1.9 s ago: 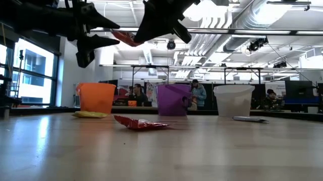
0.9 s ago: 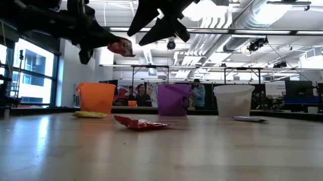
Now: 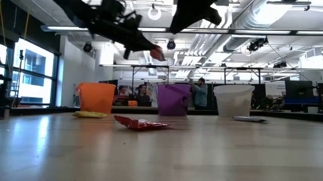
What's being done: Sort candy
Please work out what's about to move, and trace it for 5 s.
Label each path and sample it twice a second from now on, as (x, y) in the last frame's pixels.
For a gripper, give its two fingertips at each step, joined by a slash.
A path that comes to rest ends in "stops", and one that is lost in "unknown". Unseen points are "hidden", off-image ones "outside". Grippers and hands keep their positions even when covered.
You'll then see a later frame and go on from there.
orange-red candy packet: (157, 54) (168, 78) hidden hidden hidden hidden hidden hidden hidden hidden hidden
robot's left gripper: (154, 48)/(154, 48) (167, 73)/(167, 73) (164, 74)/(167, 71) (151, 58)/(151, 57) (104, 53)/(104, 53) (15, 59)/(15, 59) outside outside outside outside (12, 49)/(12, 49)
robot's right gripper: (172, 31)/(173, 32) (178, 28)/(178, 28) (177, 29)/(177, 29) (177, 29)/(177, 29) (164, 28)/(164, 28) (166, 27)/(166, 27) (175, 32)/(175, 32) (200, 39)/(200, 39) (208, 36)/(208, 36) (203, 38)/(203, 38) (199, 41)/(199, 41)

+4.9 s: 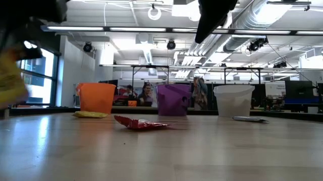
yellow candy packet: (8, 80) (57, 116) (62, 120) (66, 123) (66, 123) (61, 123) (59, 119) (56, 116) (76, 105) (101, 69) (110, 44)
robot's left gripper: outside (62, 34)/(62, 34) (63, 56)/(63, 56) (63, 96)/(63, 93) (52, 104)/(52, 102) (61, 116)/(64, 108) (61, 125)/(65, 114) (63, 117)/(64, 114) (83, 98)/(83, 98) (105, 46)/(105, 46) (110, 24)/(110, 24)
robot's right gripper: (198, 42)/(198, 42) (152, 19)/(152, 19) (137, 46)/(141, 61) (138, 54)/(143, 72) (96, 71)/(97, 73) (89, 118)/(89, 118) (91, 128)/(91, 128) (90, 127)/(90, 127) (111, 93)/(111, 93) (112, 39)/(121, 53) (105, 28)/(113, 45)

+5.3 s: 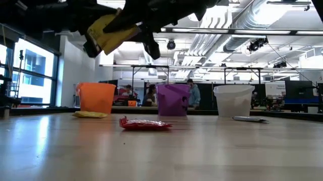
red candy packet: (145, 124) (145, 124) (145, 124) (145, 124) (145, 124) (145, 124) (145, 124) (145, 124) (145, 124) (146, 124) (152, 120)
yellow candy packet: (113, 32) (115, 28) (156, 46) (208, 67) hidden hidden hidden hidden hidden hidden hidden
robot's left gripper: (116, 12)/(116, 12) (124, 20)/(122, 14) (118, 16)/(116, 8) (115, 37)/(116, 32) (113, 45)/(114, 40) (105, 62)/(106, 58) (99, 70)/(99, 70) (104, 88)/(104, 88) (113, 100)/(121, 93) (128, 122)/(142, 110) (132, 133)/(139, 127)
robot's right gripper: (106, 31)/(109, 38) (111, 29)/(111, 30) (150, 45)/(150, 45) (212, 69)/(212, 69) (235, 86)/(236, 86) (225, 77)/(231, 78) (209, 66)/(209, 66) (203, 62)/(203, 62) stops

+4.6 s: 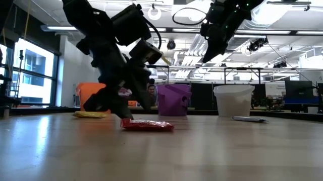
red candy packet: (147, 125) (153, 118) (160, 103) (164, 73) (162, 73) hidden hidden hidden hidden hidden hidden
silver candy bar: (250, 119) (250, 119) (250, 119) (250, 119) (250, 119) (250, 119) (250, 119) (250, 119) (250, 119) (250, 119) (241, 118)
robot's left gripper: (132, 126)/(147, 114) (132, 133)/(134, 131) (150, 90)/(150, 90) (161, 56)/(161, 56) (163, 68)/(163, 68) (164, 80)/(165, 79) (163, 63)/(166, 60) (154, 64)/(157, 61) (140, 69)/(143, 65) (139, 72)/(141, 67) (135, 78)/(137, 73)
robot's right gripper: (204, 62)/(204, 62) (205, 63)/(205, 63) (205, 63)/(205, 63) (201, 60)/(201, 60) (198, 59)/(198, 59) (199, 59)/(199, 59) (197, 62)/(197, 62) (212, 76)/(212, 76) (235, 102)/(238, 104) (245, 119)/(255, 121) (247, 122)/(250, 123)

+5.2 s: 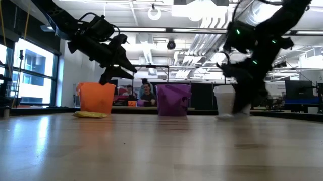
silver candy bar: (232, 116) (194, 82) (182, 72) (175, 68) (170, 65) (165, 65) (157, 61) (107, 64) (93, 79) hidden hidden
robot's left gripper: (134, 78)/(137, 73) (146, 71)/(148, 62) (161, 80)/(164, 70) (169, 72)/(170, 62) (170, 67)/(170, 65) (168, 67)/(168, 66) (155, 61)/(155, 61) (105, 61)/(105, 61) (91, 78)/(92, 78) (91, 78)/(95, 78) (92, 61)/(97, 59)
robot's right gripper: (234, 114)/(235, 115) (191, 72)/(191, 72) (180, 67)/(180, 67) (178, 65)/(178, 65) (175, 60)/(175, 60) (175, 59)/(176, 60) (177, 56)/(184, 62) (178, 59)/(183, 63) (181, 63)/(185, 66) stops

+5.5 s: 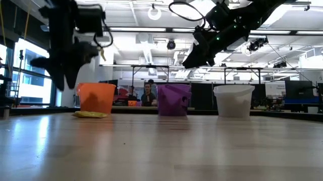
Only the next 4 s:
yellow candy packet: (90, 115) (90, 115) (88, 115) (132, 78) (154, 53) (167, 47) (170, 47) (174, 47) (206, 49)
robot's left gripper: (63, 90)/(71, 88) (72, 111)/(85, 108) (79, 118)/(85, 117) (128, 81)/(128, 81) (150, 56)/(150, 56) (164, 49)/(164, 49) (165, 46)/(166, 45) (162, 49)/(165, 45) (159, 53)/(161, 49)
robot's right gripper: (183, 65)/(185, 67) (183, 64)/(185, 67) (183, 64)/(185, 67) (180, 60)/(183, 65) (169, 40)/(174, 53) (169, 39)/(173, 47) (171, 44)/(172, 44) (176, 46)/(176, 46) (207, 48)/(207, 48)

